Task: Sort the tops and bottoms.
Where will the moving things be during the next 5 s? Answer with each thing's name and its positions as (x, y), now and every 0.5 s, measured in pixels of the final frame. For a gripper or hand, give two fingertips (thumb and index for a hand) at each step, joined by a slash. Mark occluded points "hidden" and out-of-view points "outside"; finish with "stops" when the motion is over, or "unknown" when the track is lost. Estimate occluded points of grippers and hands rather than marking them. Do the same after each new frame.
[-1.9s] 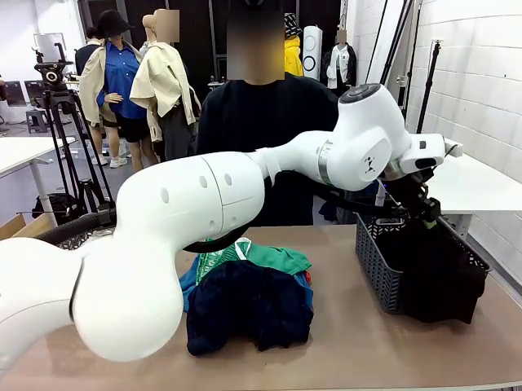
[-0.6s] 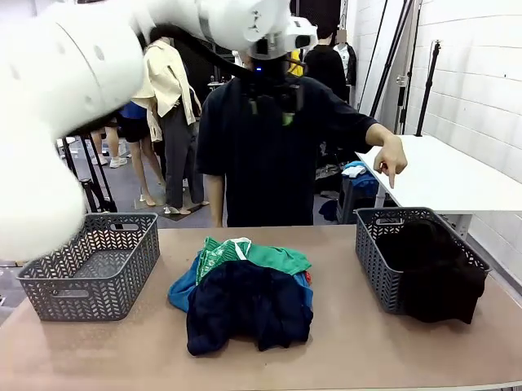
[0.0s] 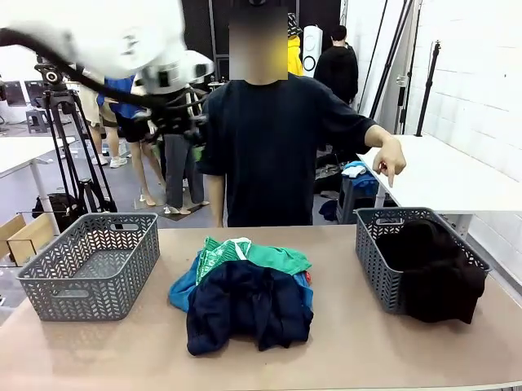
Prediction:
robot's left gripper: (190, 161)/(155, 159) (141, 177)/(105, 177) (138, 184)/(103, 183) (83, 181)/(46, 183) (60, 161)/(22, 160) (69, 160)/(32, 161) stops
robot's right gripper: outside outside outside (515, 150)/(476, 159) (425, 111)/(394, 121) (328, 136)/(306, 150) (341, 139)/(318, 153) (282, 219)/(268, 236) (251, 260)/(238, 277) (248, 276)/(236, 297) (257, 257)/(244, 283)

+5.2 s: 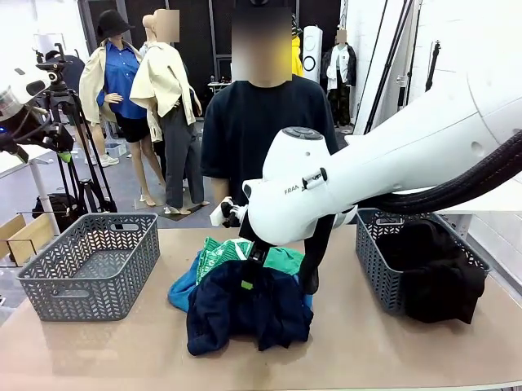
navy blue garment: (249, 305) (249, 305) (249, 305) (249, 306) (249, 304) (259, 270) (286, 190) (298, 148) (301, 130) (304, 111) (303, 108)
hand on the right: outside outside outside outside outside outside outside outside outside (391, 169)/(408, 177) (389, 184)/(407, 198)
robot's right gripper: (259, 260)/(246, 285) (259, 275)/(246, 300) (251, 281)/(243, 297) (247, 288)/(245, 291) (246, 279)/(245, 281) (271, 192)/(270, 194) (291, 91)/(289, 93) (304, 26)/(302, 27) outside outside outside

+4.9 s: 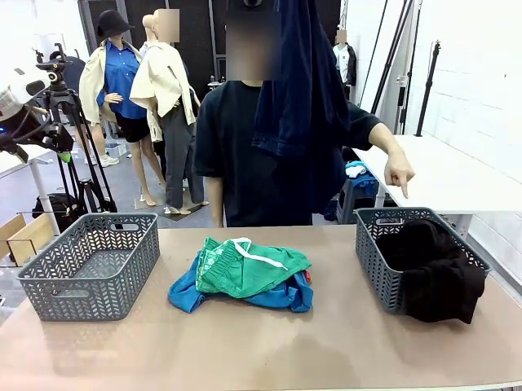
navy blue garment: (303, 108) (303, 108) (303, 108) (306, 108) (318, 106) (396, 104) (465, 115) (439, 160) (432, 192) (422, 220) (417, 234)
hand on the right: (389, 184)/(407, 198) (389, 182)/(407, 197) (389, 181)/(408, 195) (385, 179)/(401, 194) (381, 178)/(397, 192) stops
robot's right gripper: outside outside outside outside outside outside (471, 2)/(468, 3) (463, 65)/(460, 66) (449, 114)/(446, 115) (435, 175)/(433, 175) (439, 224)/(437, 225)

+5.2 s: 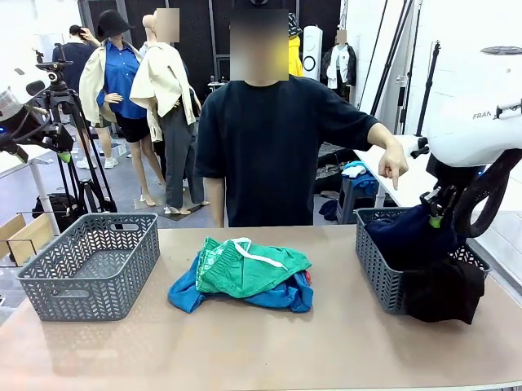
hand on the right: (383, 176)/(396, 190) (340, 213)/(349, 222) outside outside outside outside outside outside outside outside outside
robot's left gripper: (66, 160)/(28, 160) (66, 160)/(28, 160) (66, 160)/(28, 160) (66, 160)/(28, 160) (66, 160)/(28, 160) (66, 160)/(28, 160) (66, 160)/(28, 160) (153, 137)/(123, 135) (219, 196)/(194, 191) (211, 236)/(186, 228) (217, 264)/(190, 256)
robot's right gripper: (443, 222)/(436, 225) (462, 203)/(436, 211) (491, 180)/(454, 187) outside/(507, 185) outside outside outside stops

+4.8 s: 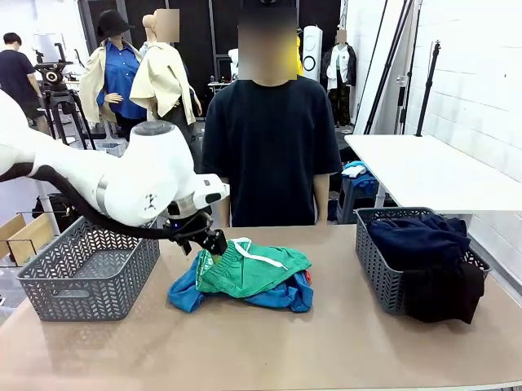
green shorts with white drawstring: (249, 267) (249, 267) (249, 267) (249, 267) (250, 267) (248, 261) (233, 201) (221, 115) (230, 101) stops
hand on the right: outside outside outside outside outside outside outside outside outside (343, 164)/(361, 170) (371, 177)/(389, 186)
robot's left gripper: (216, 260)/(189, 252) (217, 266)/(191, 257) (223, 276)/(196, 269) (224, 273)/(203, 267) (217, 272)/(210, 270) (216, 264)/(214, 263) (209, 165)/(206, 164) (204, 37)/(201, 36) (214, 13)/(211, 12) stops

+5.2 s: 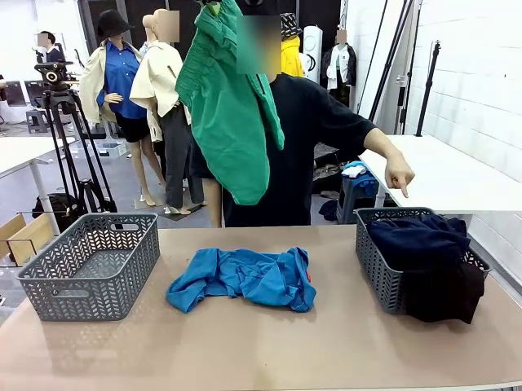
green shorts with white drawstring: (230, 99) (234, 100) (233, 100) (233, 102) (336, 100) (383, 145) (416, 201) (420, 221) (422, 236) (423, 237) (422, 233)
hand on the right: (390, 187)/(407, 197) (384, 187)/(402, 197) (384, 186)/(402, 195) (380, 183)/(399, 193) (386, 180)/(402, 190) (384, 177)/(399, 189) (382, 175)/(396, 188) (383, 175)/(396, 188) outside outside outside
robot's left gripper: (215, 10)/(211, 10) (215, 10)/(211, 10) (215, 10)/(211, 10) (225, 13)/(222, 12) (327, 6)/(323, 5) (438, 49)/(434, 48) (425, 143)/(421, 142) (450, 211)/(446, 210) (444, 260)/(441, 258) (442, 240)/(434, 235) (445, 226)/(418, 213)

